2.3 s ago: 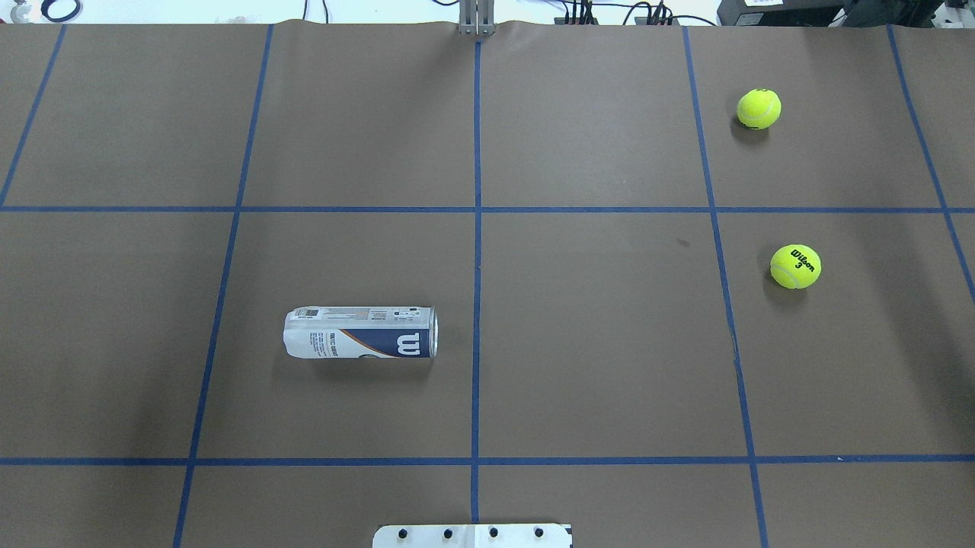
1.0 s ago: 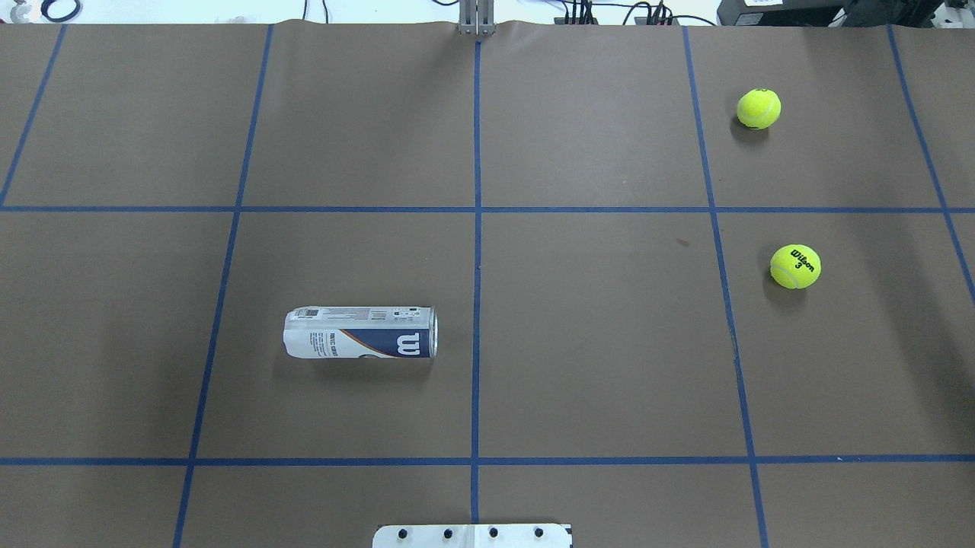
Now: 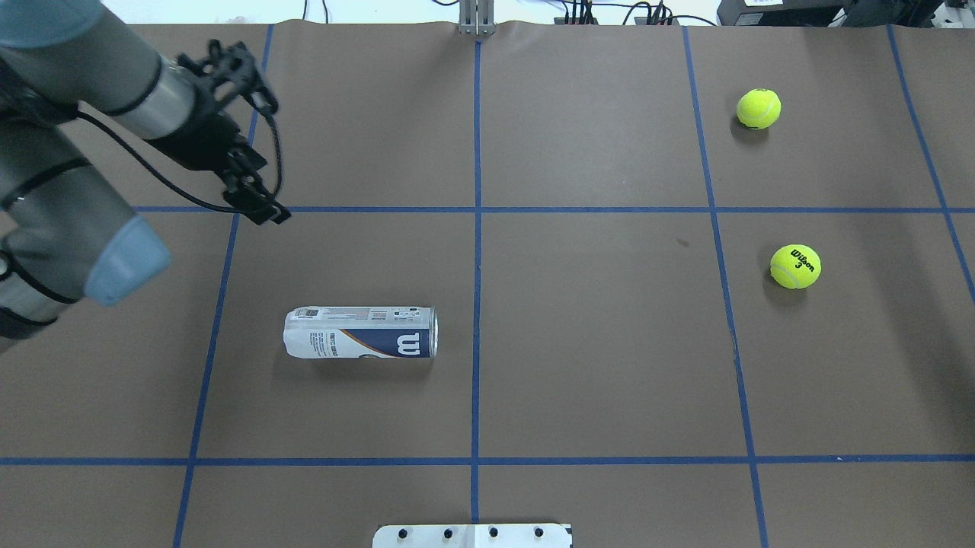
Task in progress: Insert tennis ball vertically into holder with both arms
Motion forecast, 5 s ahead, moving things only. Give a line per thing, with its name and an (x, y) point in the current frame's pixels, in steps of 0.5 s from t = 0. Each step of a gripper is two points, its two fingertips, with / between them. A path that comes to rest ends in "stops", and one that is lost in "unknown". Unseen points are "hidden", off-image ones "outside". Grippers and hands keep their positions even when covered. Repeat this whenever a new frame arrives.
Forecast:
robot's left gripper: (268, 171)/(288, 219) (385, 221)/(402, 275) (420, 261)/(427, 321) (429, 276)/(434, 335) (433, 286)/(436, 343) (434, 293)/(436, 350) (433, 301)/(434, 358) (437, 315)/(438, 372) (436, 317)/(436, 374) (436, 319)/(436, 372) (440, 313)/(441, 361)

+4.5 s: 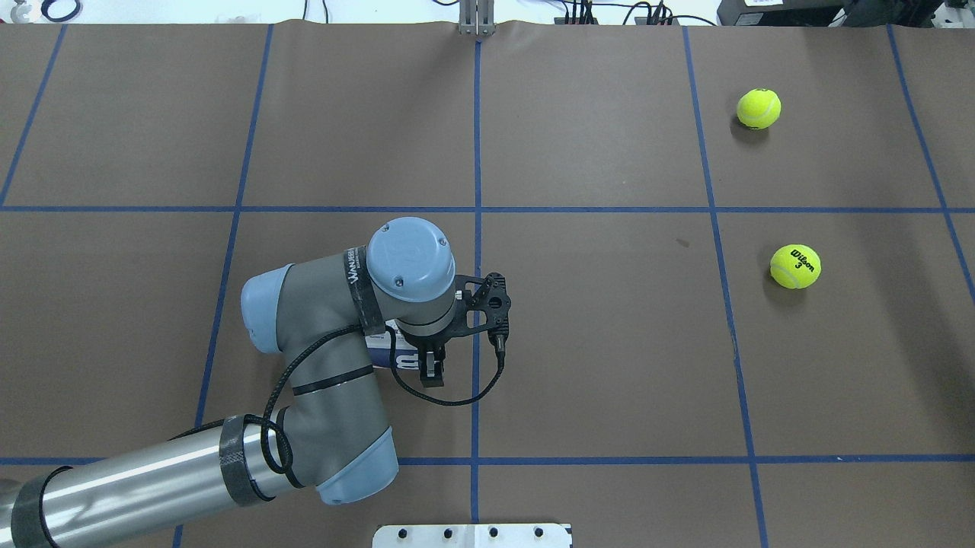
Wilson tennis ball can: (361, 342) (365, 334) (406, 293) (452, 246) (494, 201) (470, 183) (455, 173) (442, 169) (438, 175) (440, 186) (443, 191)
robot's left gripper: (436, 319)/(437, 372) (441, 313)/(441, 360) (471, 272)/(481, 322) (525, 192)/(556, 241) (499, 126)/(546, 165) (454, 116)/(503, 143) (435, 116)/(483, 137) (418, 113)/(466, 131) (409, 119)/(456, 136) (415, 136)/(461, 153) (418, 142)/(464, 159)

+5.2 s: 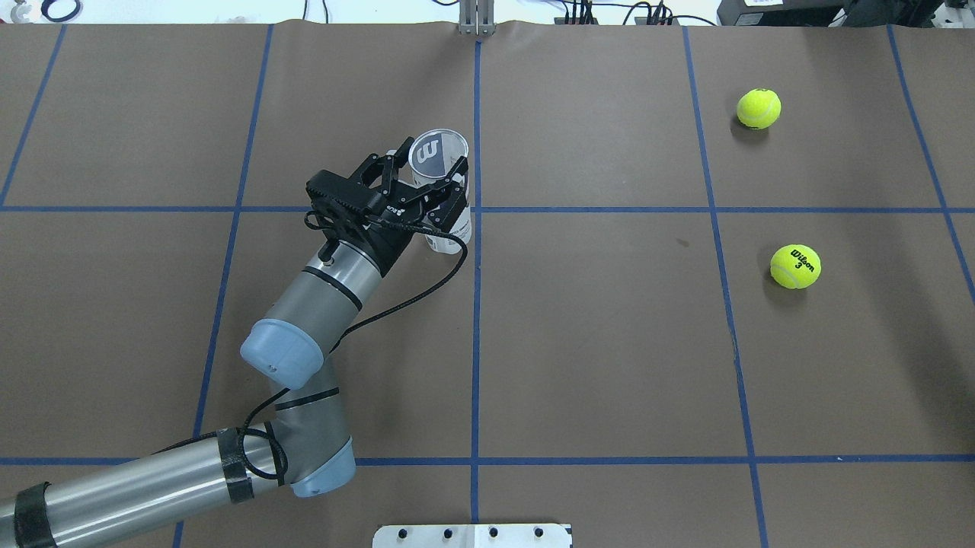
robot's left gripper: (419, 142)/(464, 159) (418, 143)/(464, 160) (417, 144)/(464, 162) (411, 147)/(466, 168) (412, 148)/(467, 169) (418, 139)/(475, 161) (413, 126)/(471, 155) (351, 135)/(406, 178) (322, 177)/(367, 222) (308, 213)/(347, 256) (321, 224)/(360, 264)
robot's right gripper: outside outside outside outside outside outside outside outside outside (904, 197)/(959, 191) (822, 216)/(876, 209)

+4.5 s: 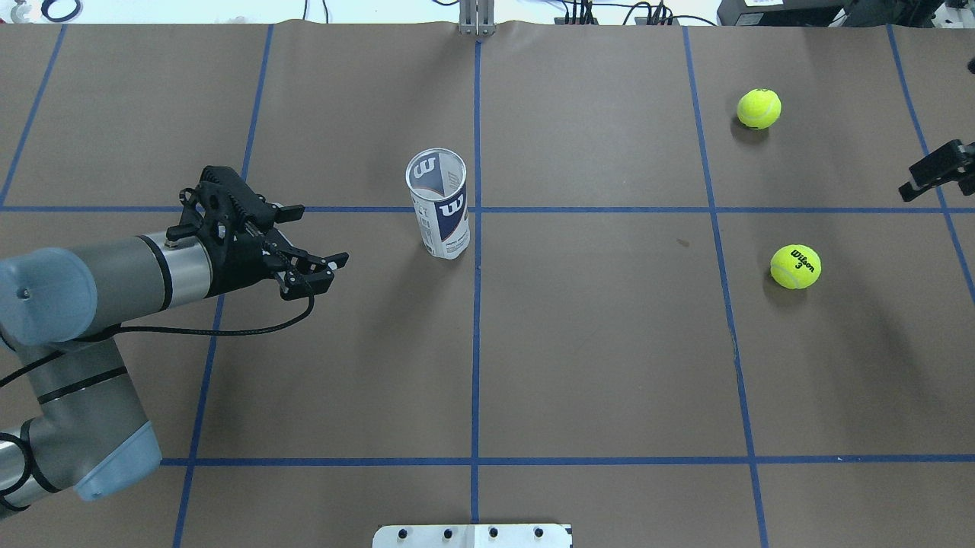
yellow Wilson tennis ball: (795, 266) (795, 266) (795, 266) (795, 266) (795, 266) (795, 266) (792, 248) (786, 220) (776, 186) (763, 154) (759, 140)
robot's left gripper: (308, 213)/(347, 257) (322, 224)/(360, 264) (326, 224)/(365, 262) (325, 224)/(364, 262) (325, 225)/(364, 263) (326, 224)/(365, 263) (326, 224)/(365, 263) (332, 224)/(370, 263) (360, 221)/(398, 257) (387, 233)/(427, 268) (416, 231)/(457, 266)
robot's right gripper: (902, 197)/(957, 191) (821, 216)/(875, 209) (792, 235)/(844, 227) (778, 258)/(829, 249) (777, 271)/(827, 260) (772, 274)/(822, 264) (769, 272)/(811, 263) (764, 248)/(800, 240) (750, 189)/(787, 182) (738, 159)/(776, 154) (734, 144)/(772, 140)

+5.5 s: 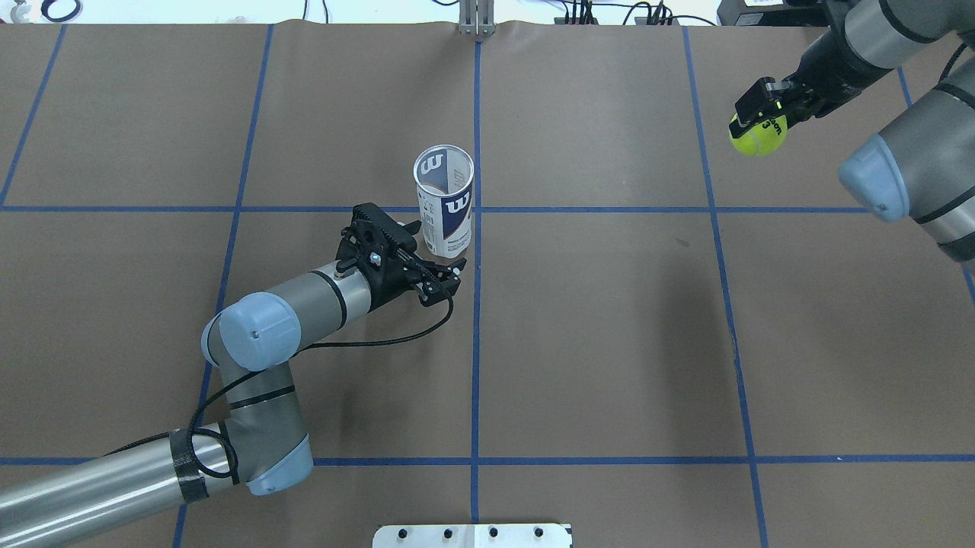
yellow Wilson tennis ball: (759, 131) (757, 129) (757, 128) (756, 128) (756, 126) (756, 126) (751, 123) (743, 116) (723, 100) (673, 73) (604, 67)
robot's left gripper: (423, 227)/(464, 261) (419, 226)/(459, 260) (416, 221)/(458, 255) (414, 213)/(457, 246) (420, 206)/(464, 238) (425, 202)/(469, 233) (419, 198)/(463, 229) (425, 197)/(469, 228) (431, 197)/(467, 222) (440, 197)/(462, 212) (437, 193)/(461, 209)
robot's right gripper: (733, 135)/(771, 131) (732, 133)/(770, 130) (732, 133)/(769, 129) (731, 132)/(769, 129) (732, 131)/(769, 128) (732, 131)/(770, 128) (728, 128)/(766, 125) (722, 122)/(760, 119) (699, 102)/(738, 102) (648, 68)/(689, 74) (575, 65)/(619, 73)

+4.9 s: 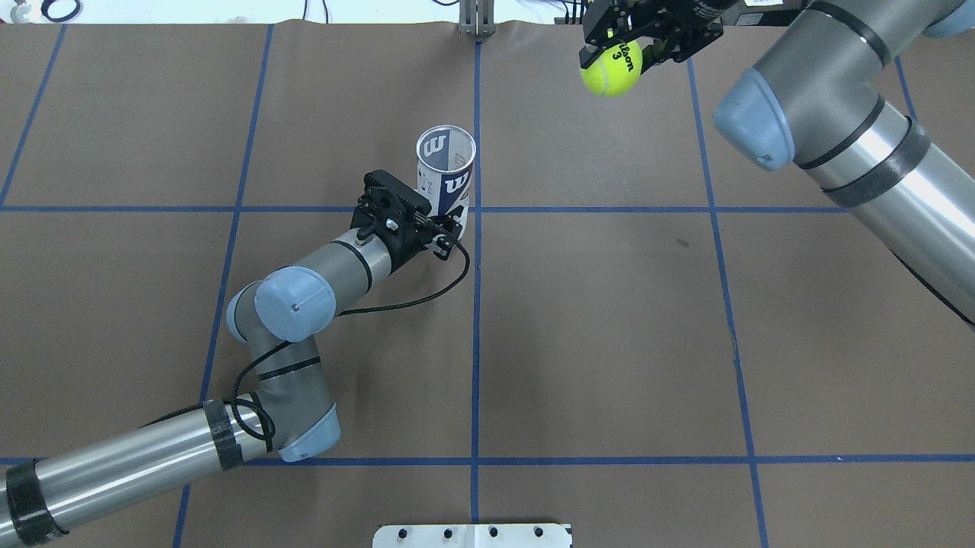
yellow Wilson tennis ball: (611, 67) (561, 70) (519, 81) (463, 101) (438, 110) (437, 119) (441, 125) (442, 137) (441, 183) (438, 208) (434, 212)
robot's left gripper: (437, 193)/(460, 209) (434, 191)/(462, 210) (433, 191)/(463, 211) (433, 190)/(463, 210) (433, 190)/(462, 210) (432, 189)/(461, 209) (431, 188)/(460, 208) (430, 187)/(460, 207) (428, 186)/(461, 209) (425, 185)/(463, 211) (419, 183)/(463, 213)
robot's right gripper: (584, 65)/(628, 73) (529, 67)/(576, 76) (491, 78)/(539, 86) (434, 102)/(483, 106) (410, 106)/(458, 109) (410, 121)/(458, 122) (418, 125)/(465, 127) (416, 124)/(468, 126) (411, 120)/(476, 122) stops

